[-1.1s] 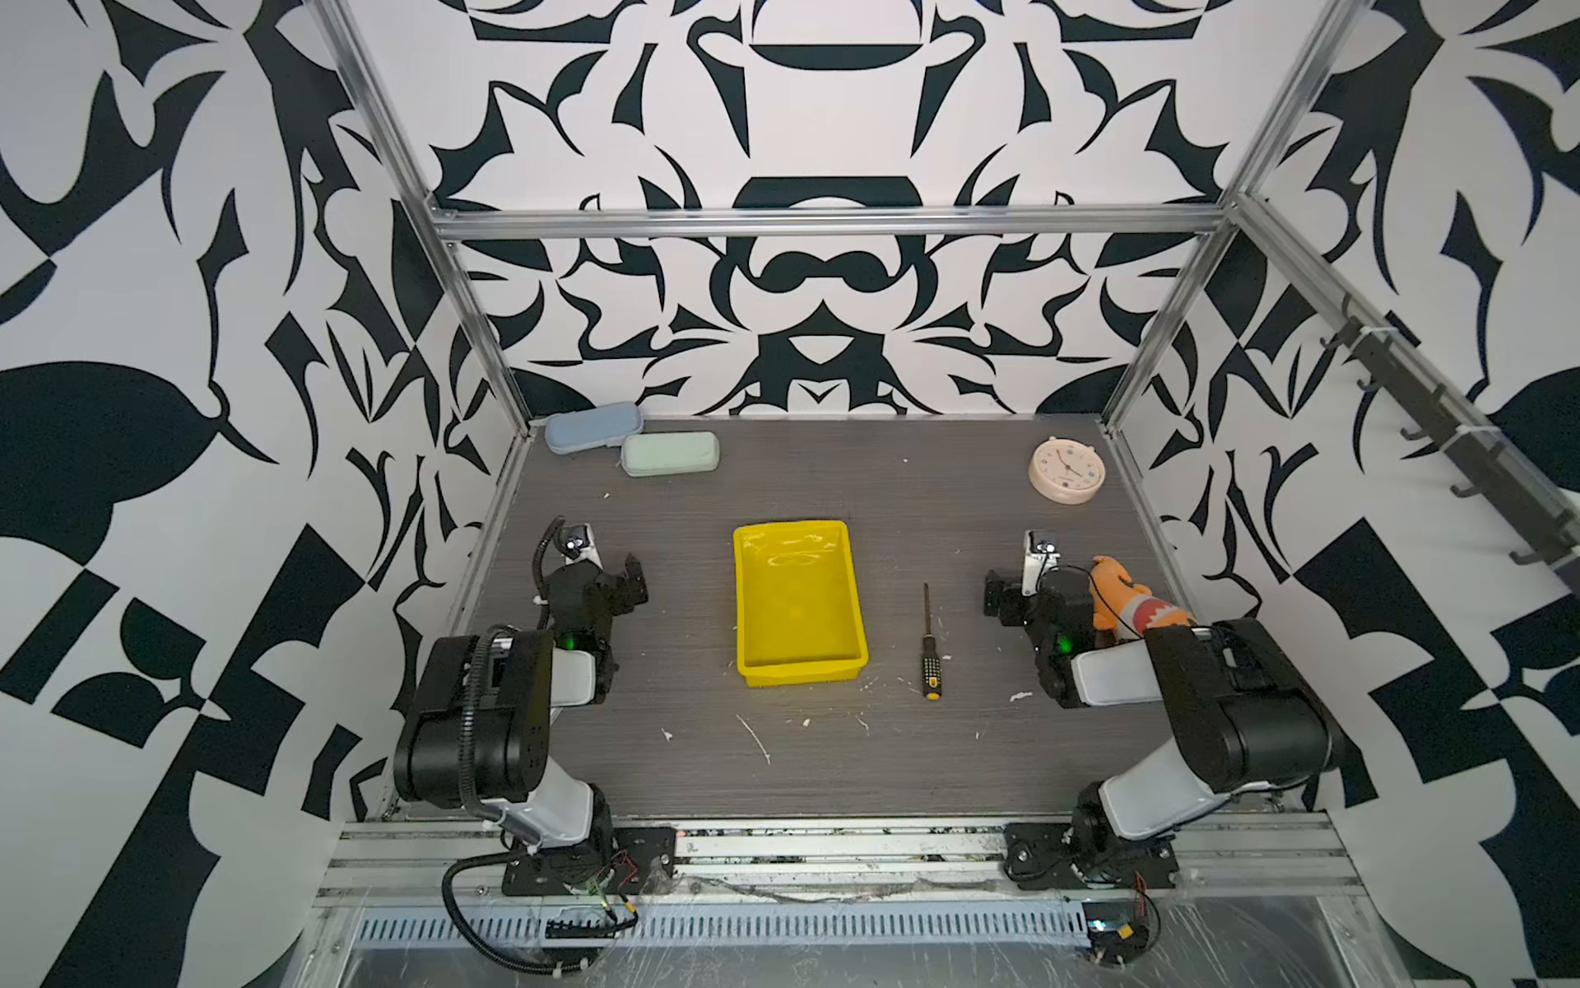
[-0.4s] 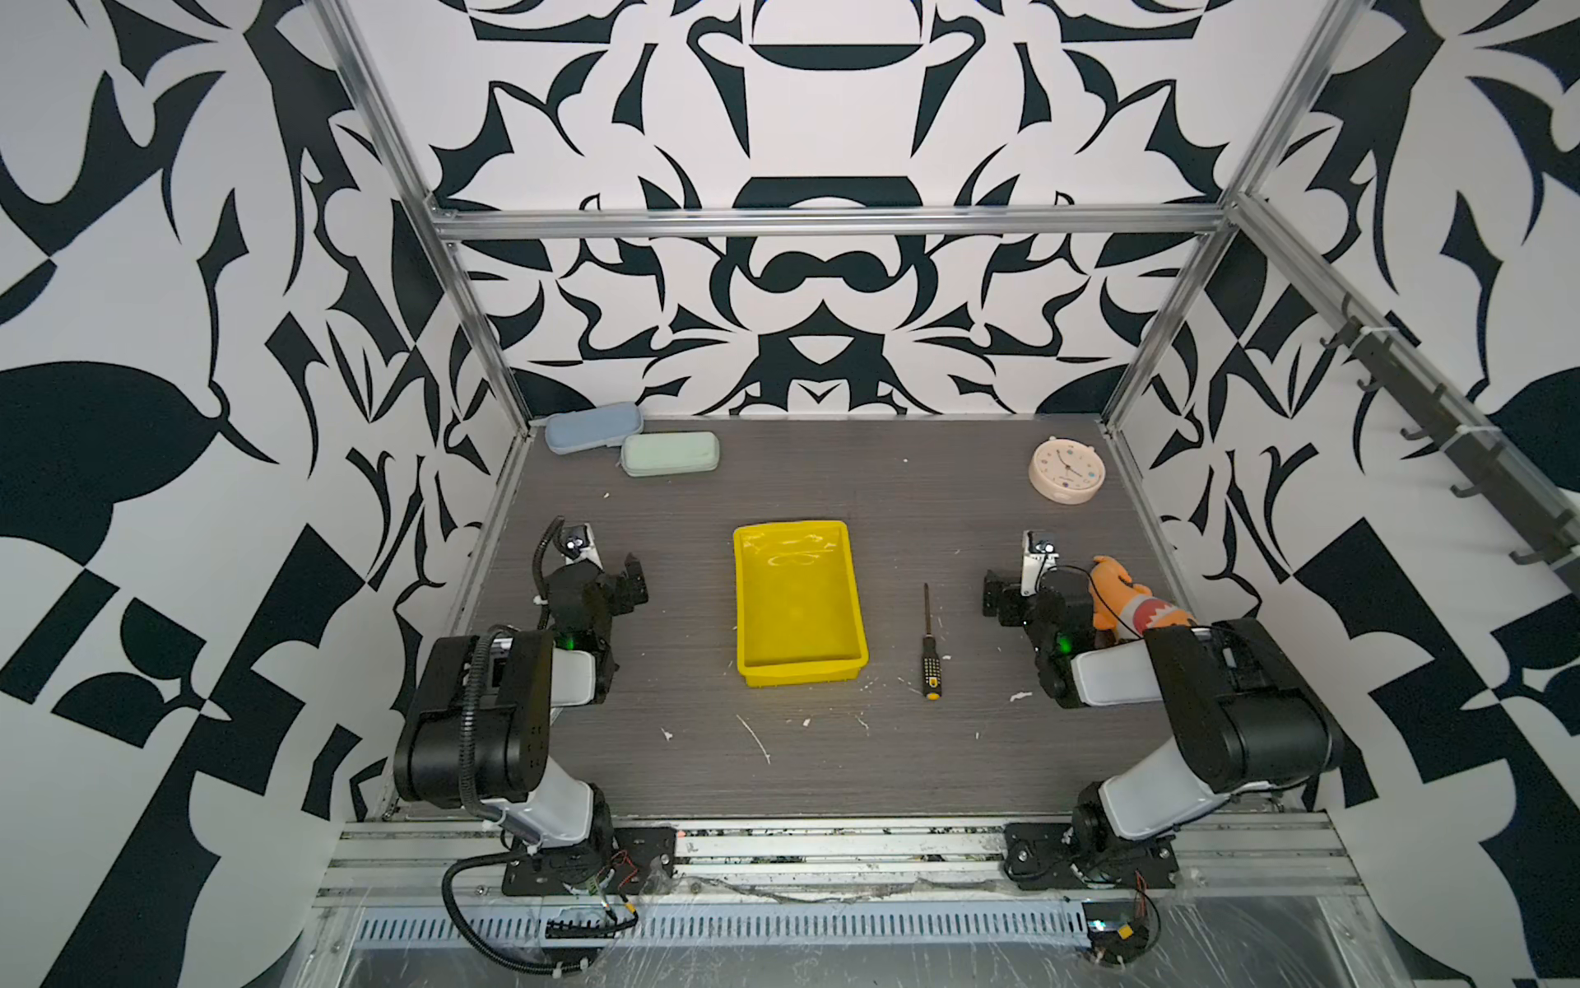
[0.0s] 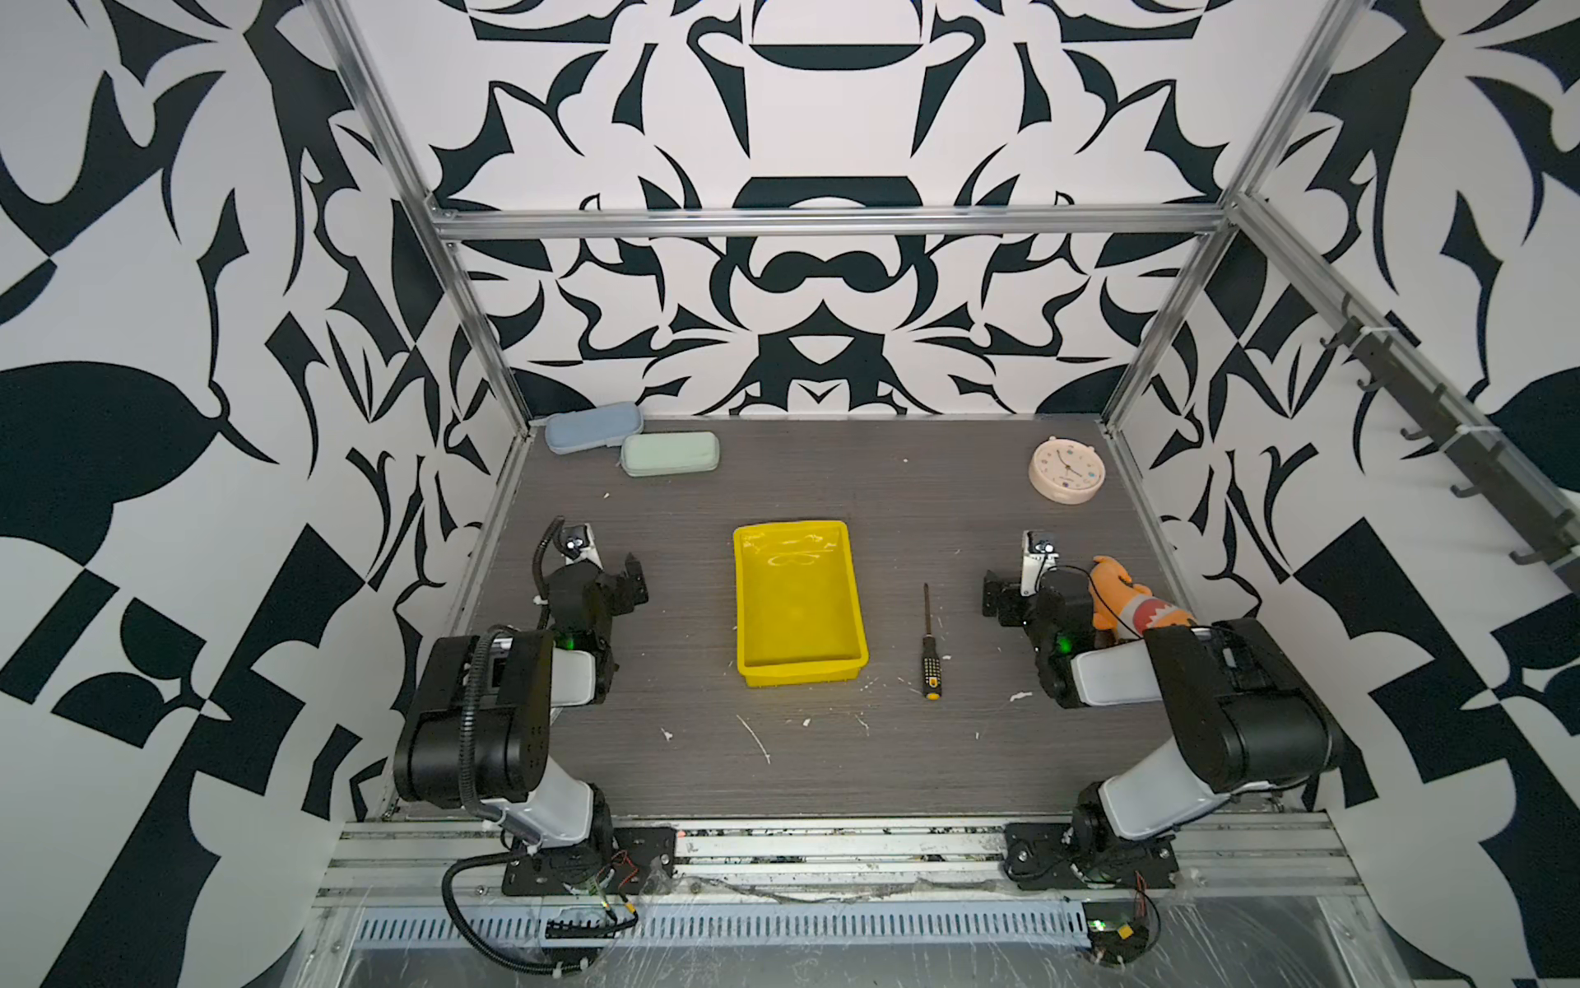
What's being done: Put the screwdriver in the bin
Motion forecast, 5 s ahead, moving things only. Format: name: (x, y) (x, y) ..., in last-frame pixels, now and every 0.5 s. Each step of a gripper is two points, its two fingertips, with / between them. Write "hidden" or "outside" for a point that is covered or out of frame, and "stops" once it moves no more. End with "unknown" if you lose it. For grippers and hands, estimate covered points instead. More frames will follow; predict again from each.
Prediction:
black and yellow screwdriver: (931, 650) (931, 650) (931, 650) (931, 650) (931, 650) (931, 650) (930, 649) (928, 647) (931, 641) (928, 580) hidden
left gripper: (600, 561)/(632, 558) (612, 568)/(647, 566) (621, 570)/(648, 574) (625, 577)/(648, 588) (620, 595)/(644, 610) stops
right gripper: (992, 573)/(1024, 573) (973, 583)/(1007, 583) (1024, 583)/(1051, 589) (1043, 588)/(1065, 591) (971, 613)/(994, 602) (918, 651)/(945, 647) (916, 664)/(945, 664) (916, 672)/(943, 670) (916, 667)/(935, 667) (881, 609)/(900, 610) (794, 604)/(812, 607)

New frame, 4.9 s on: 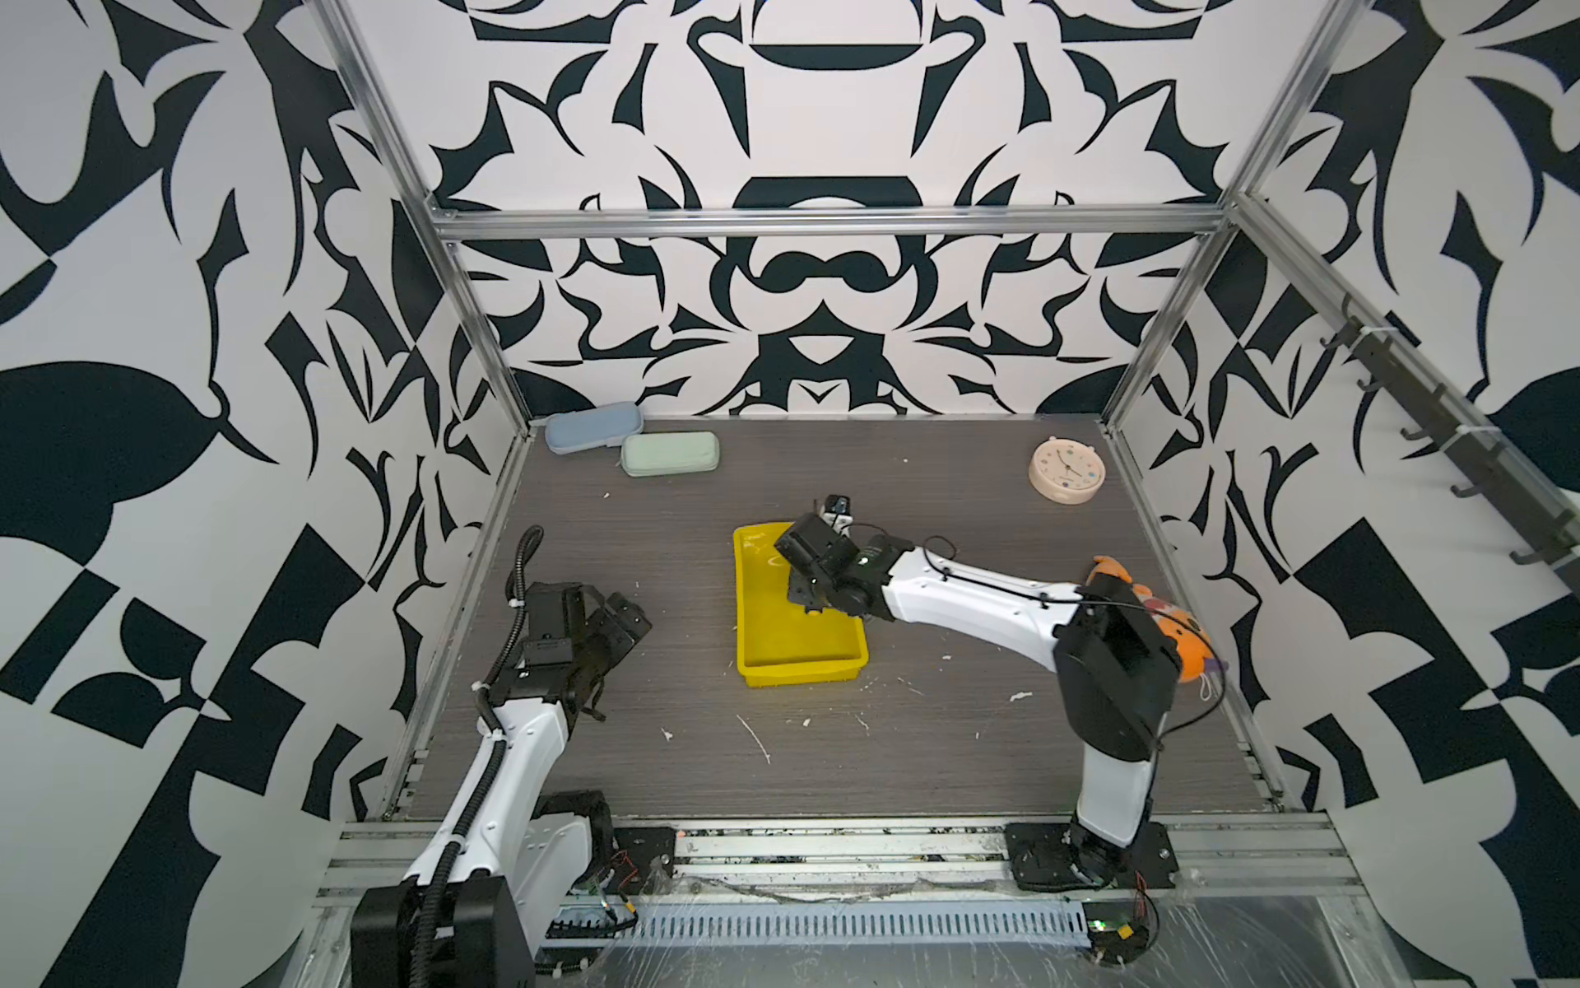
left gripper: (617, 595)/(642, 610) (617, 595)/(642, 610) (617, 595)/(642, 610) (617, 595)/(642, 610) (617, 595)/(642, 610) (620, 595)/(644, 610) (618, 594)/(643, 608) (591, 571)/(616, 580) (563, 548)/(590, 552) (566, 558)/(597, 557) (580, 563)/(612, 561)
right gripper: (800, 600)/(817, 603) (778, 613)/(797, 617) (779, 609)/(804, 614) (843, 561)/(873, 565) (967, 593)/(1000, 596) (998, 601)/(1032, 599) (1005, 578)/(1037, 578) stops

